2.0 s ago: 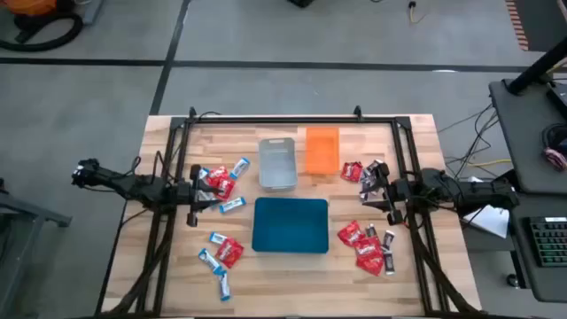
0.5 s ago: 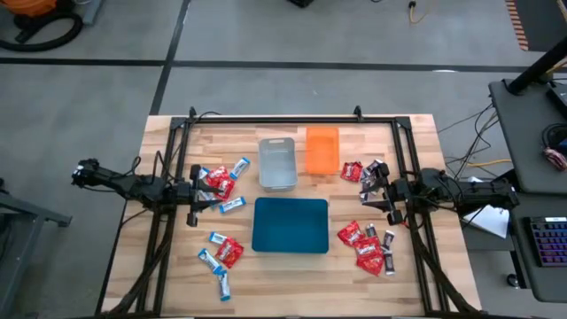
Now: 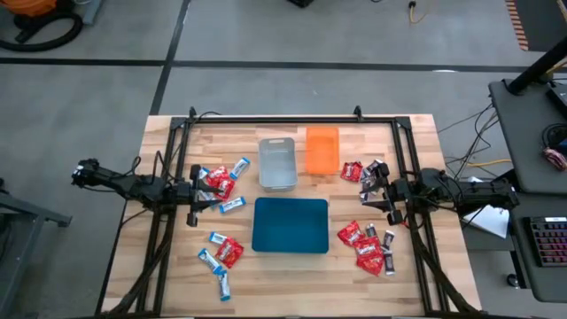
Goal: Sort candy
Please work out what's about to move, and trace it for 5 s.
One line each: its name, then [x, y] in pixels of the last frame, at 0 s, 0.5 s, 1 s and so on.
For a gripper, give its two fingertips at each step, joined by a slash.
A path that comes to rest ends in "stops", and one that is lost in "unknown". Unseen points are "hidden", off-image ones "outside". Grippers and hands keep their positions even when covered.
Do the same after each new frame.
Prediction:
blue and white candy bar: [232, 205] [232, 205] [232, 205] [232, 205] [232, 205] [232, 205] [232, 205] [232, 205] [239, 205] [265, 203] [282, 211]
robot's left gripper: [224, 193]/[223, 200] [215, 180]/[213, 186] [213, 157]/[216, 160] [231, 176]/[233, 180] [235, 206]/[236, 212] [233, 202]/[235, 214] [232, 199]/[236, 211] [233, 205]/[235, 208] [243, 206]/[243, 206] [269, 200]/[270, 201] [287, 212]/[288, 213]
robot's right gripper: [361, 204]/[358, 195] [359, 200]/[357, 191] [360, 168]/[361, 165] [362, 165]/[363, 162] [359, 173]/[359, 170] stops

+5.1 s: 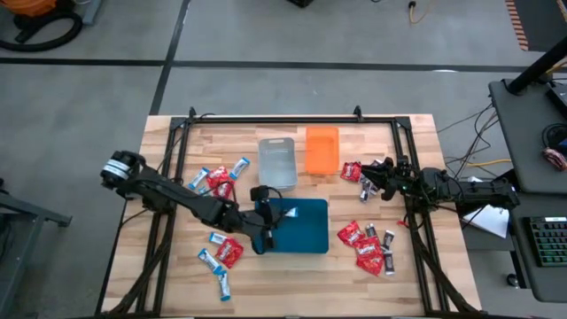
red candy packet: [352, 171] [352, 171] [352, 171] [352, 171] [352, 171] [352, 171] [352, 171] [352, 171] [348, 169] [350, 168] [353, 159]
robot's left gripper: [289, 213]/[289, 214] [288, 215]/[288, 218] [287, 213]/[288, 220] [281, 219]/[281, 221] [263, 195]/[263, 195] [263, 193]/[263, 193] [263, 193]/[263, 193] [263, 193]/[263, 193] [265, 196]/[265, 196] stops
robot's right gripper: [359, 172]/[360, 169] [359, 172]/[360, 169] [359, 172]/[360, 169] [357, 174]/[358, 171] [366, 166]/[370, 163] [362, 167]/[369, 163] [360, 165]/[368, 160] [355, 168]/[362, 162] [352, 168]/[355, 164] [357, 163]/[357, 163] [358, 157]/[358, 157]

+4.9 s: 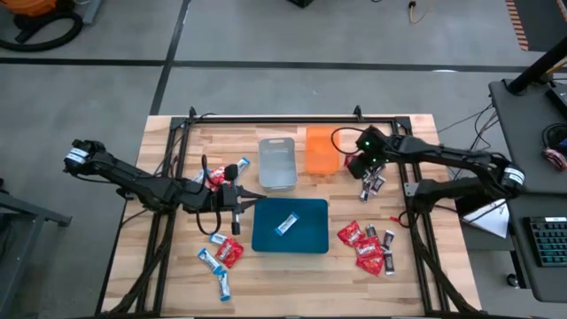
red candy packet: [353, 163] [349, 142] [333, 143] [324, 152] [324, 156] [321, 160] stops
robot's left gripper: [266, 197]/[266, 197] [263, 186]/[263, 186] [234, 183]/[234, 183] [230, 213]/[230, 213] [221, 230]/[221, 230] [222, 229]/[222, 229] [223, 213]/[223, 213] [227, 192]/[227, 192] [224, 183]/[231, 188] [224, 184]/[232, 190] [228, 187]/[230, 188]
robot's right gripper: [357, 158]/[357, 158] [354, 141]/[354, 141] [337, 141]/[337, 141] [328, 151]/[329, 151] [326, 152]/[328, 150] [326, 152]/[332, 147] [330, 161]/[334, 156] [334, 170]/[337, 164] stops

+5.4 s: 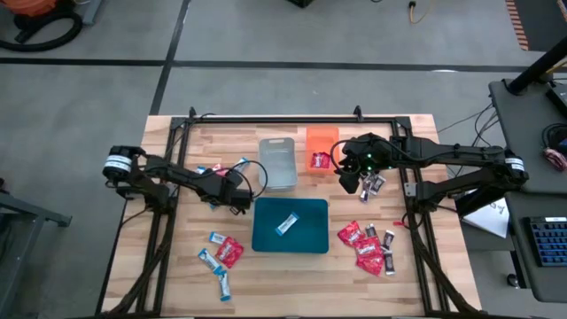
red candy packet: hidden hidden hidden hidden hidden hidden [259, 193] [269, 195] [274, 194] [279, 190] [301, 172]
robot's left gripper: [226, 190]/[226, 190] [222, 188]/[224, 190] [213, 188]/[224, 198] [215, 186]/[227, 197] [222, 190]/[227, 196] [225, 191]/[226, 192] [261, 192]/[261, 193] [272, 194]/[272, 195] [277, 191]/[277, 192] [276, 190]/[277, 193] [262, 180]/[266, 190]
robot's right gripper: [335, 171]/[339, 164] [335, 169]/[339, 163] [333, 170]/[336, 163] [333, 170]/[336, 163] [332, 170]/[336, 163] [332, 170]/[335, 163] [303, 181]/[304, 171] [283, 193]/[283, 177] [269, 199]/[269, 185] [270, 192]/[270, 191] [309, 153]/[309, 153]

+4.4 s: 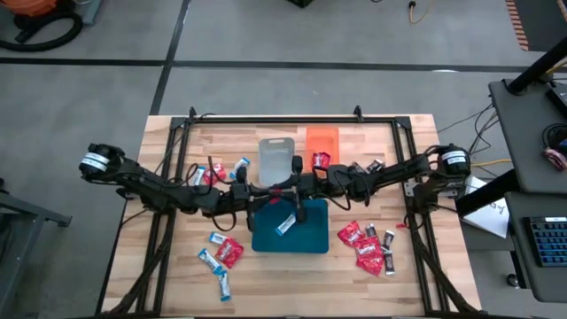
red candy packet: [275, 194] [298, 174] [315, 165] [325, 160] stops
robot's left gripper: [276, 191]/[277, 193] [267, 183]/[270, 193] [254, 179]/[258, 188] [254, 179]/[258, 188] [249, 180]/[253, 189] [249, 181]/[254, 190] [250, 184]/[254, 193] [242, 175]/[245, 185] stops
robot's right gripper: [269, 192]/[269, 191] [292, 166]/[292, 166] [323, 138]/[323, 137] [319, 141]/[324, 136] [322, 178]/[325, 173] [342, 220]/[346, 214] [363, 190]/[372, 185] [361, 195]/[371, 192] [362, 198]/[368, 197] [362, 196]/[362, 196] [344, 188]/[344, 188]

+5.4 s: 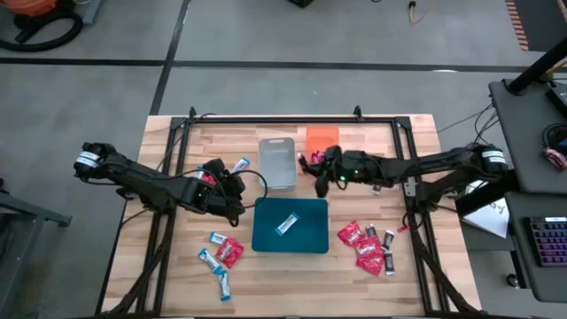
dark brown chocolate bar: [304, 164] [281, 153] [274, 158] [274, 162] stops
robot's left gripper: [238, 174]/[243, 183] [231, 175]/[236, 184] [230, 175]/[235, 184] [229, 175]/[234, 184] [229, 183]/[234, 191] [231, 184]/[236, 193] [234, 187]/[239, 196] [219, 197]/[221, 204] [215, 197]/[218, 206] [206, 195]/[210, 206] [216, 202]/[216, 203]
robot's right gripper: [303, 165]/[303, 165] [281, 156]/[281, 156] [276, 160]/[276, 159] [274, 162]/[277, 156] [294, 155]/[297, 148] [310, 157]/[313, 151] [312, 159]/[314, 153] [308, 158]/[309, 151] [309, 160]/[311, 154] [311, 164]/[313, 158] [314, 167]/[315, 161]

